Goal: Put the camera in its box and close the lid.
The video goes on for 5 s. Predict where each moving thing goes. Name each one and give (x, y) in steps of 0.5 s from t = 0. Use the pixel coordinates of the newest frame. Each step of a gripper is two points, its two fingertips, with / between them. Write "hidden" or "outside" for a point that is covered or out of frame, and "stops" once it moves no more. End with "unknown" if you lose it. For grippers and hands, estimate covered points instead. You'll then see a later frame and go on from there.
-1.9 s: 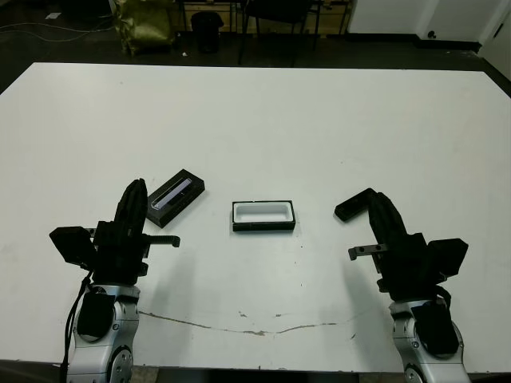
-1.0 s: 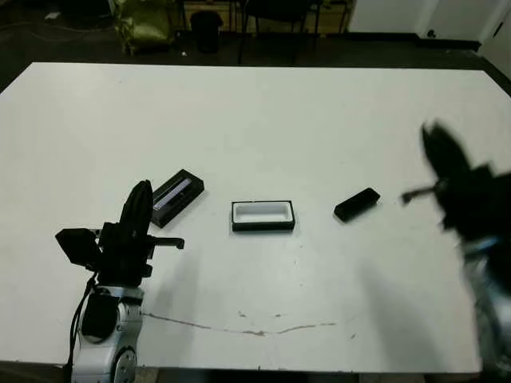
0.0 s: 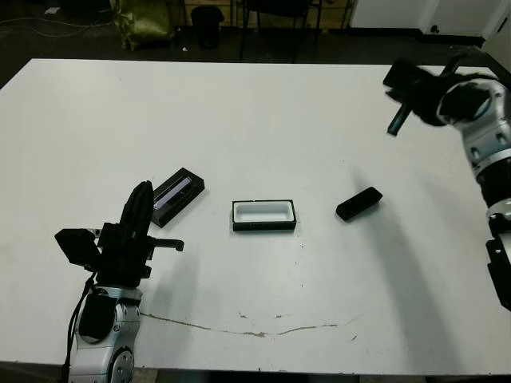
small black camera: (359, 204) (359, 204) (359, 204) (359, 204) (359, 205) (360, 208) (361, 215) (362, 222) (357, 229) (350, 232) (349, 233)
right gripper: (386, 93)/(390, 88) (368, 124)/(371, 120) (367, 164)/(369, 157) (363, 176)/(365, 169) (362, 184)/(364, 177) (365, 191)/(367, 184) (368, 203)/(370, 196) (371, 215)/(373, 207) (379, 236)/(379, 229) (374, 244)/(374, 236) (414, 223)/(414, 215)

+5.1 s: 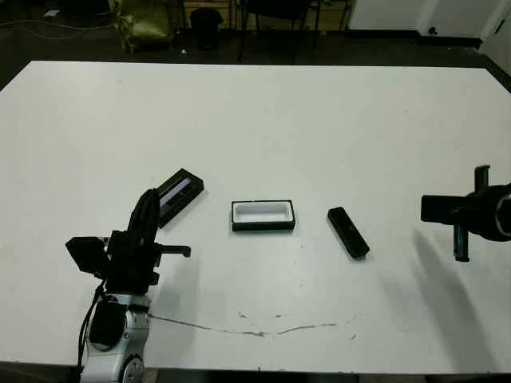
small black camera: (349, 233) (349, 233) (349, 233) (349, 233) (349, 233) (349, 233) (349, 233) (348, 234) (351, 234) (357, 192) (341, 121)
right gripper: (425, 218)/(425, 210) (390, 226)/(404, 213) (355, 234)/(383, 216) (332, 239)/(371, 217) (324, 241)/(373, 215) (321, 243)/(372, 223) (323, 244)/(368, 231) (332, 244)/(363, 237) (344, 244)/(366, 238) (353, 206)/(373, 195) (344, 139)/(357, 118)

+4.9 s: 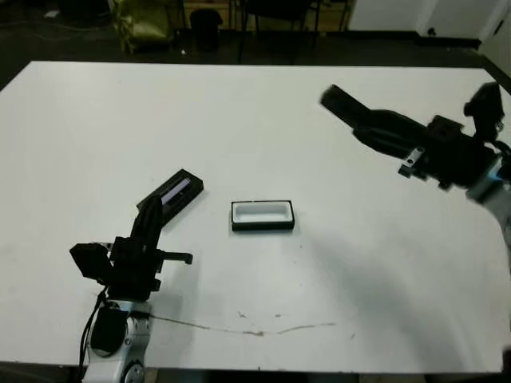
small black camera: (351, 111) (298, 160) (277, 202) (273, 202) (270, 202) (270, 205) (263, 210) stops
left gripper: (153, 195)/(161, 195) (153, 199)/(161, 198) (155, 199)/(162, 198) (156, 198)/(164, 197) (158, 197)/(165, 196) (158, 197)/(165, 196) (160, 200)/(167, 199) (161, 203)/(168, 202) stops
right gripper: (353, 132)/(369, 111) (307, 169)/(310, 148) (289, 209)/(287, 188) (285, 209)/(283, 188) (282, 210)/(279, 189) (281, 213)/(279, 192) (275, 218)/(273, 198) (271, 220)/(270, 199) (274, 225)/(270, 194) (276, 231)/(271, 188) (274, 224)/(273, 174)

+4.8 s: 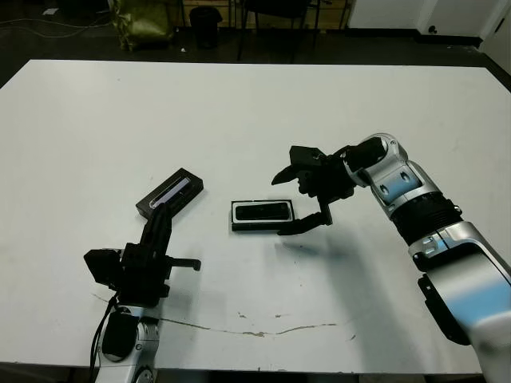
left gripper: (161, 204)/(168, 203) (161, 205)/(168, 204) (161, 205)/(168, 205) (161, 206)/(168, 205) (161, 206)/(167, 205) (161, 206)/(167, 205) (161, 206)/(167, 205) (160, 206)/(167, 205) (152, 200)/(160, 199) (134, 187)/(141, 187) (132, 163)/(159, 175)
right gripper: (277, 234)/(271, 184) (270, 209)/(275, 159) (272, 186)/(283, 148) (279, 164)/(292, 148) (273, 183)/(279, 176) (275, 200)/(279, 194) (281, 201)/(286, 195) (313, 174)/(320, 168) (359, 153)/(369, 148) (391, 191)/(401, 188) (389, 196)/(399, 194)

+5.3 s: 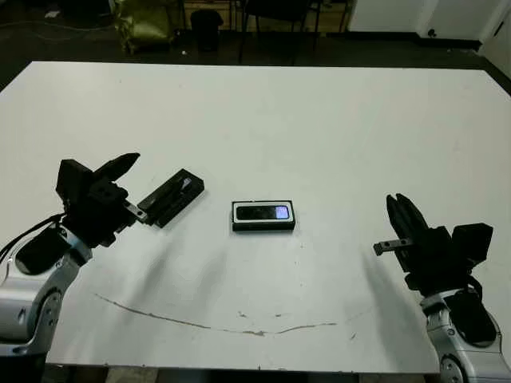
black box lid with window: (171, 198) (171, 198) (171, 198) (171, 198) (171, 198) (171, 198) (172, 197) (178, 200) (189, 208) (191, 155) (219, 149)
left gripper: (140, 154)/(183, 179) (142, 168)/(188, 183) (142, 169)/(188, 187) (141, 174)/(183, 199) (144, 184)/(185, 207) (145, 185)/(186, 208) (152, 188)/(186, 212) (166, 190)/(190, 221) (174, 195)/(192, 226) (176, 139)/(190, 176) (205, 130)/(215, 171)
right gripper: (388, 195)/(398, 194) (388, 196)/(397, 195) (386, 198)/(396, 197) (386, 201)/(396, 199) (387, 203)/(395, 202) (388, 205)/(397, 204) (391, 207)/(400, 205) (394, 208)/(403, 207) (397, 209)/(405, 208) (395, 211)/(403, 210) (391, 214)/(400, 213)

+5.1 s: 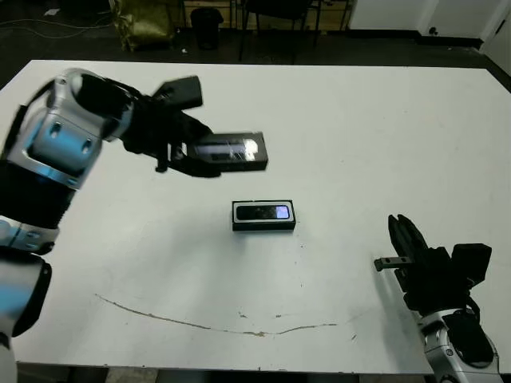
black box lid with window: (227, 152) (239, 198) (243, 203) (246, 206) (247, 206) (251, 209) (253, 210) (258, 209) (262, 209) (265, 210) (265, 212)
left gripper: (212, 132)/(221, 175) (222, 183)/(234, 219) (227, 188)/(238, 225) (231, 191)/(241, 228) (233, 189)/(242, 227) (238, 192)/(246, 229) (241, 193)/(249, 230) (245, 192)/(252, 229) (250, 191)/(255, 227) (253, 192)/(258, 228) (253, 195)/(259, 231)
right gripper: (390, 215)/(399, 214) (390, 216)/(398, 215) (390, 217)/(398, 216) (390, 218)/(398, 217) (390, 219)/(398, 218) (390, 220)/(398, 219) (390, 221)/(398, 220) (389, 222)/(398, 222) (388, 224)/(396, 223) stops

